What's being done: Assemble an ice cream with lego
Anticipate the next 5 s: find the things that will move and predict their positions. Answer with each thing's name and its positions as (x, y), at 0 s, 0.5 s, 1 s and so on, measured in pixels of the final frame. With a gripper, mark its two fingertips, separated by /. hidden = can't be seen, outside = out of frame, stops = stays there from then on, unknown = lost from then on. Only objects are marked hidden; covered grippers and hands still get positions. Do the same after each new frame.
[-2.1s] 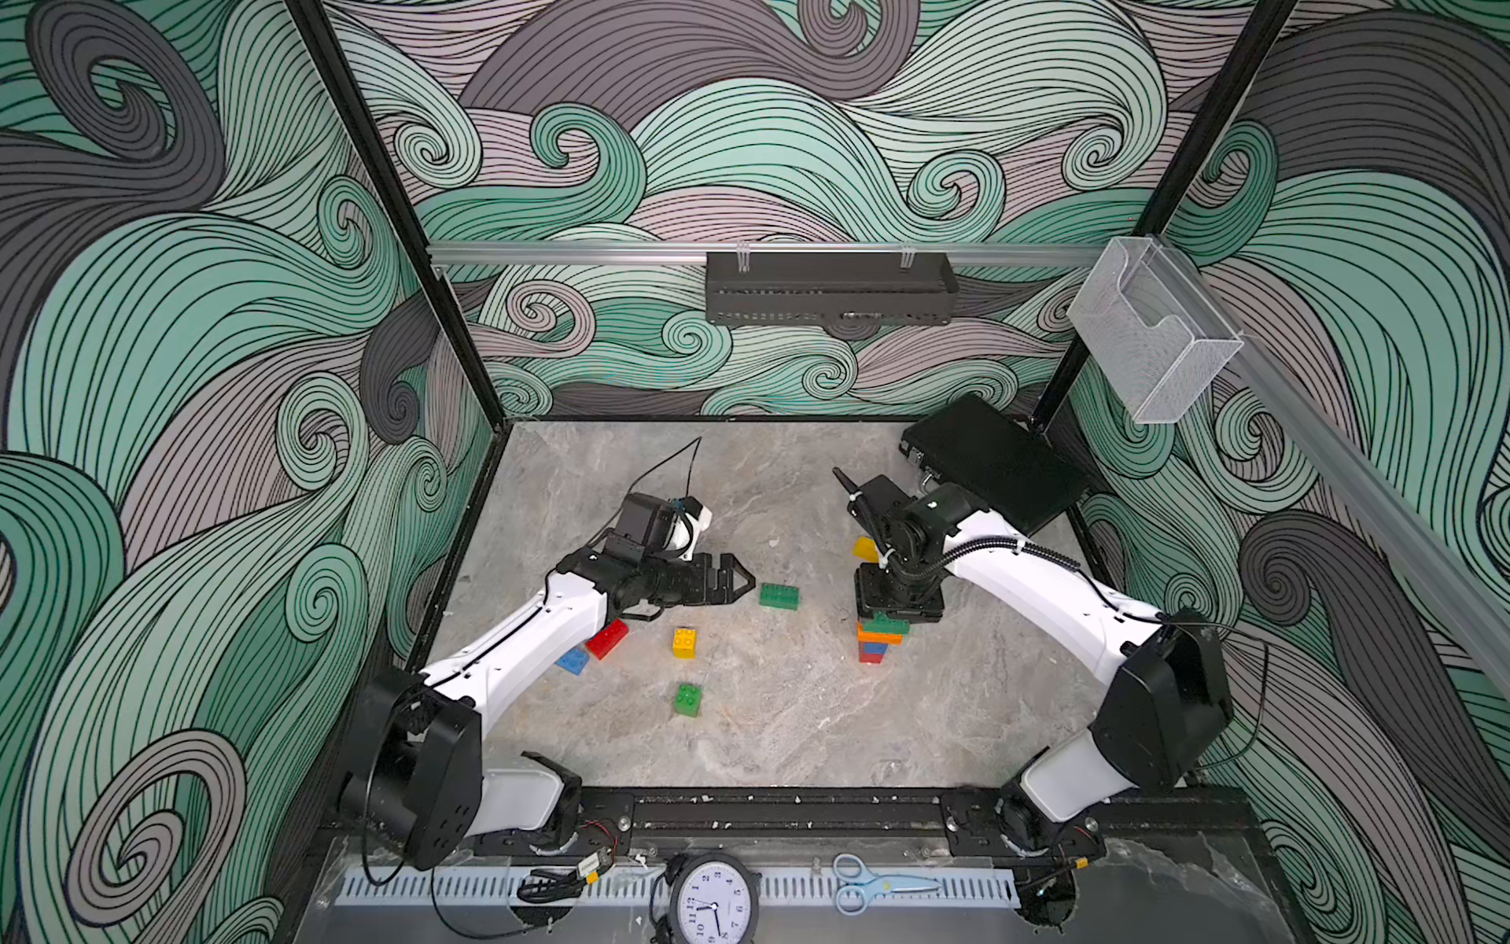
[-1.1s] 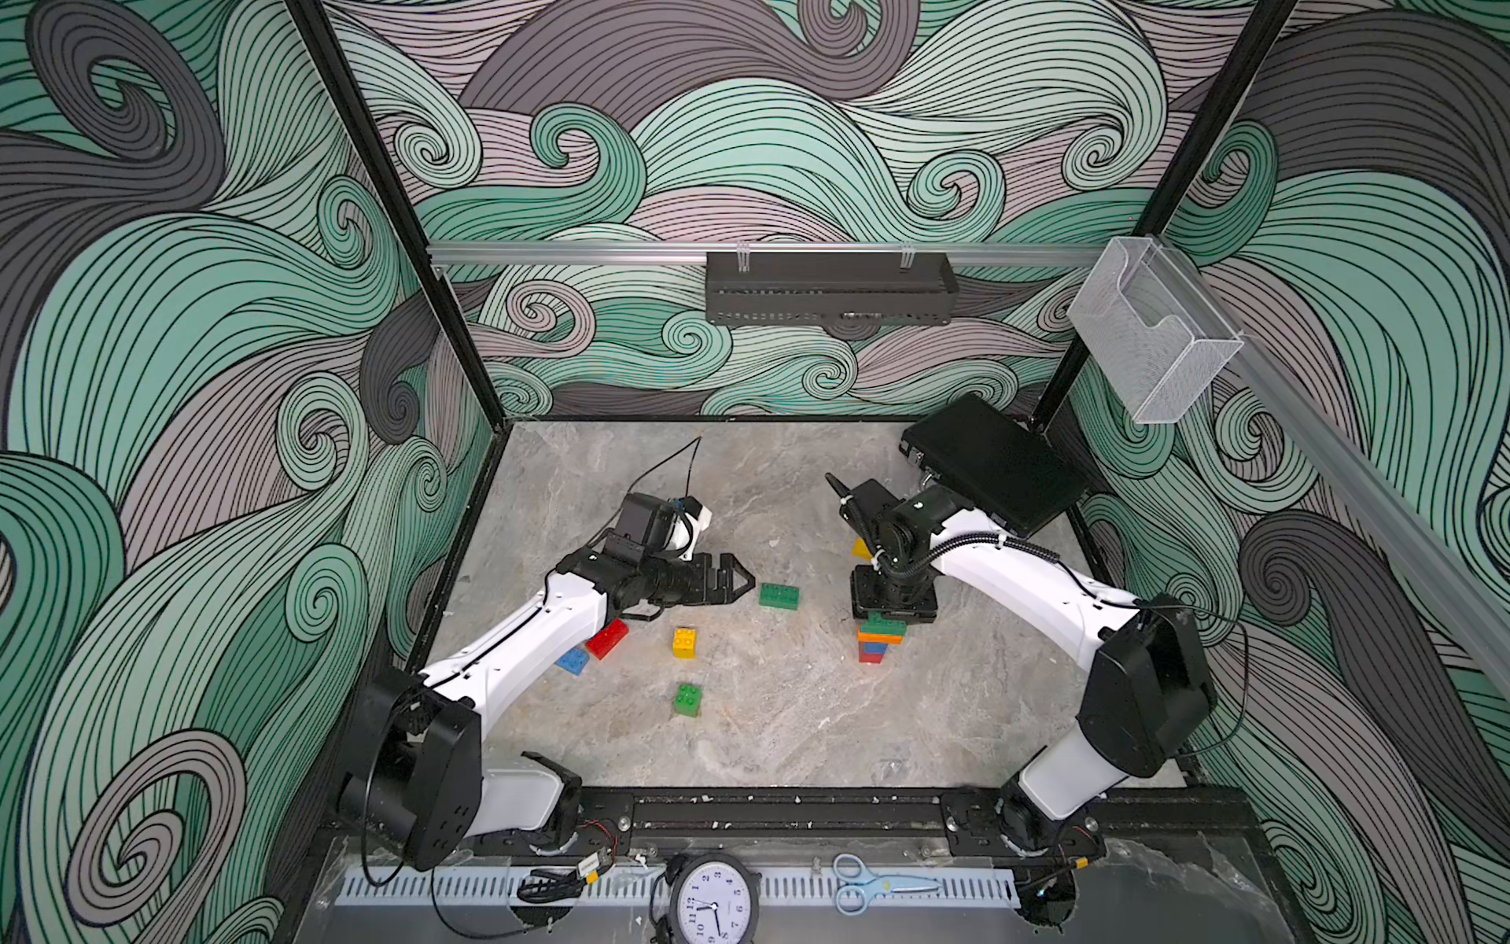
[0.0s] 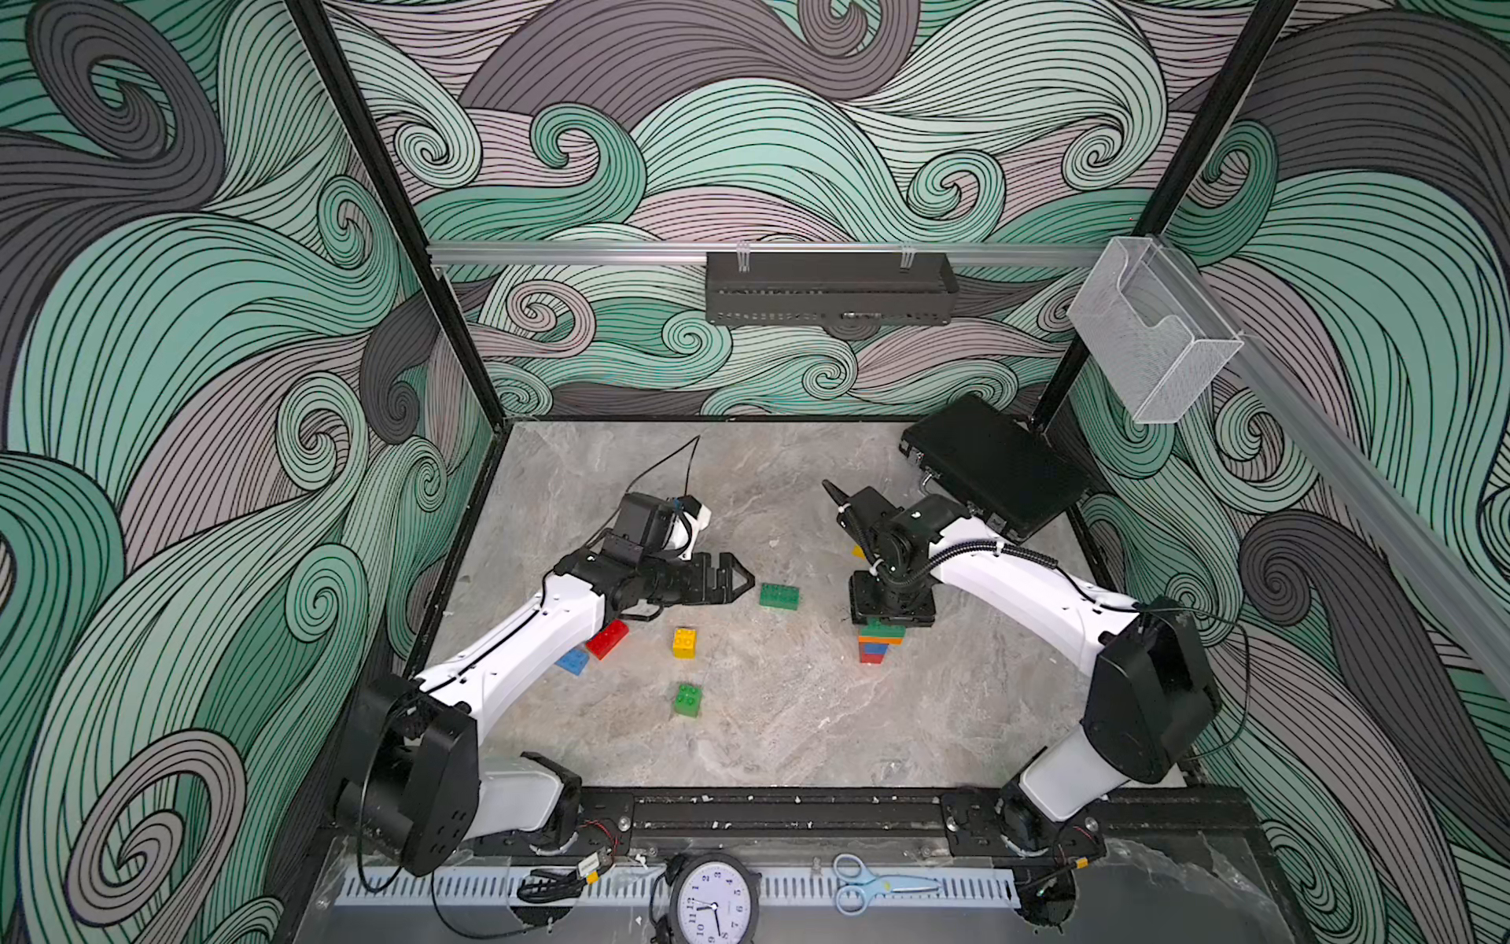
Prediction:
robot's left gripper: (707, 586)/(753, 582) (707, 585)/(753, 582) (707, 584)/(752, 581) (705, 584)/(751, 581) (704, 583)/(750, 580) (702, 584)/(749, 581) (691, 588)/(741, 584) (676, 588)/(727, 583) stops
robot's right gripper: (860, 626)/(902, 627) (860, 628)/(901, 629) (860, 628)/(901, 628) (859, 630)/(903, 630) (862, 650)/(912, 649) (864, 632)/(927, 632) (829, 586)/(895, 582) (766, 567)/(826, 563) (744, 576)/(798, 575) (751, 585)/(801, 587) (757, 593)/(801, 596)

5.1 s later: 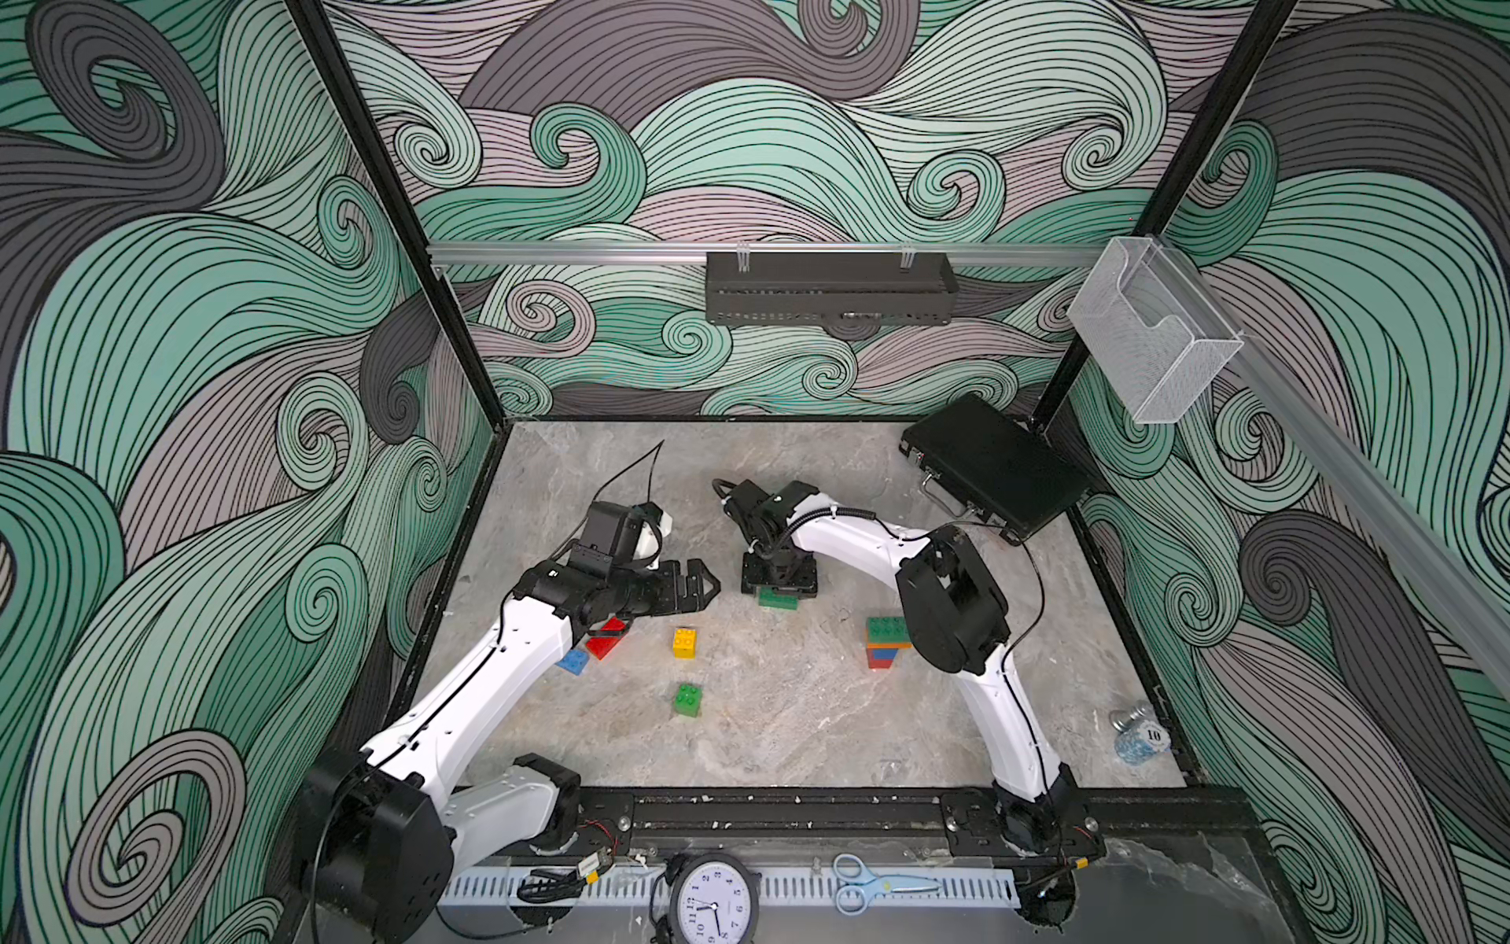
long green lego brick: (779, 595) (781, 597) (813, 586) (853, 598) (893, 616) stops
robot's left gripper: (667, 595)/(718, 587) (666, 594)/(717, 587) (672, 596)/(722, 588) (690, 593)/(737, 584) (713, 579)/(758, 571) stops
robot's right gripper: (757, 592)/(800, 595) (763, 593)/(799, 596) (786, 576)/(825, 578) (864, 594)/(907, 595) (877, 612)/(921, 611) (877, 619)/(920, 618) stops

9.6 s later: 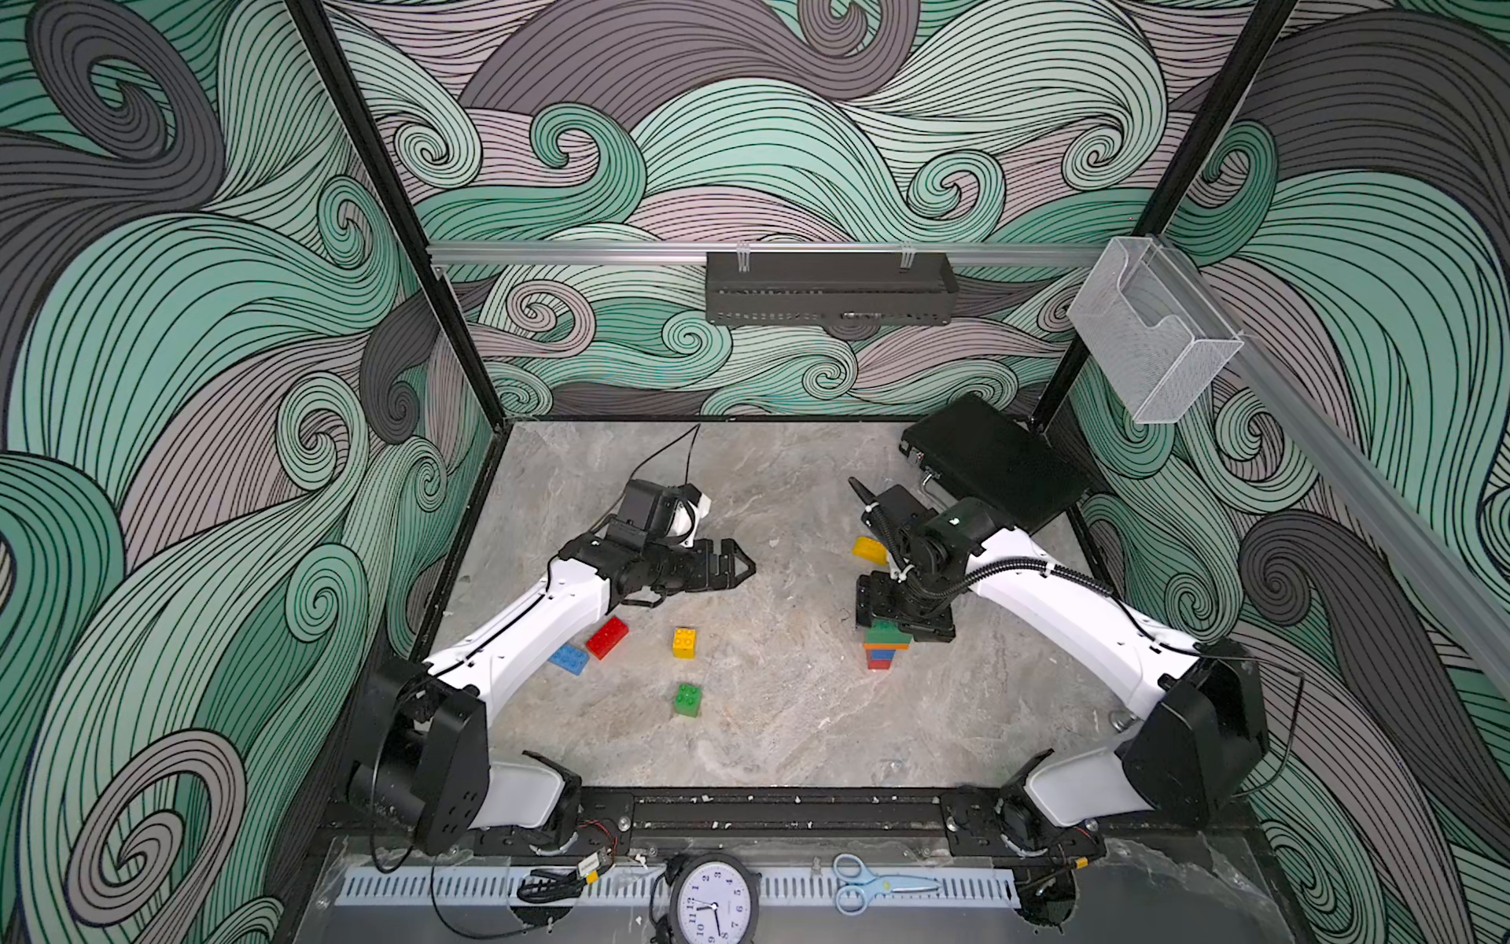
robot's right gripper: (859, 626)/(914, 637) (874, 632)/(932, 641) (863, 583)/(920, 572) (861, 555)/(903, 537) (852, 545)/(886, 524) (849, 552)/(884, 535) (848, 576)/(881, 562) (854, 570)/(884, 554) stops

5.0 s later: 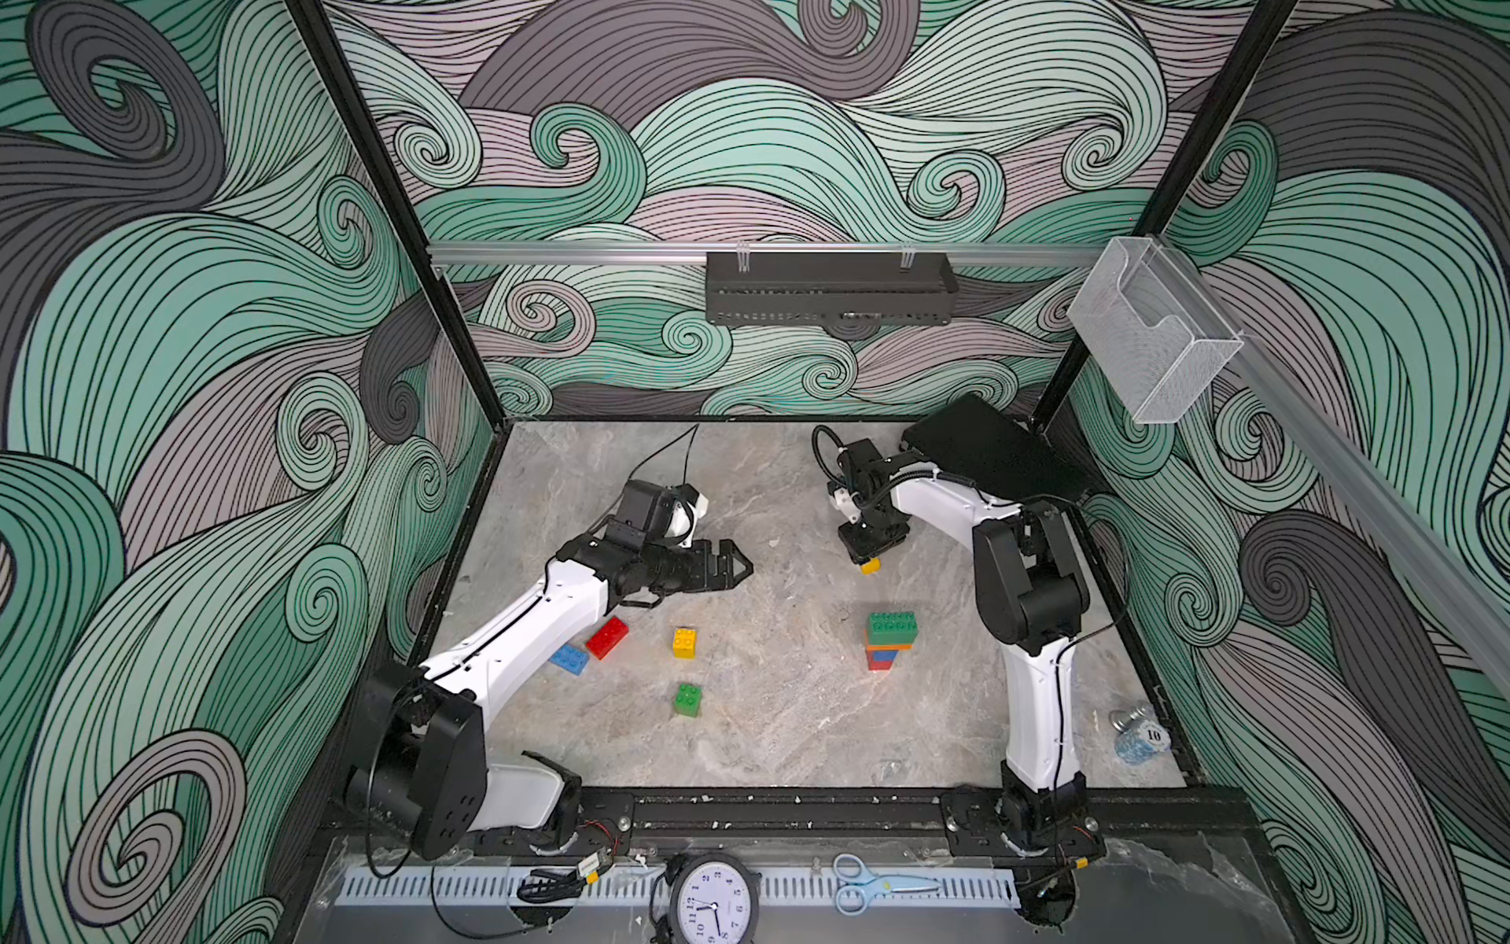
rounded yellow lego brick: (866, 559) (866, 559) (869, 556) (872, 553) (880, 544) (890, 544) (892, 591) (892, 607) stops
robot's left gripper: (704, 575)/(752, 569) (704, 575)/(751, 569) (704, 574)/(751, 569) (703, 574)/(751, 568) (703, 573)/(750, 568) (703, 573)/(750, 568) (708, 575)/(754, 570) (731, 556)/(776, 551) (743, 564)/(786, 560) stops
robot's right gripper: (855, 560)/(877, 548) (856, 559)/(874, 548) (858, 561)/(874, 553) (859, 561)/(874, 553) (872, 532)/(888, 523) (895, 560)/(904, 543) (903, 609)/(903, 588) (904, 621)/(900, 600) stops

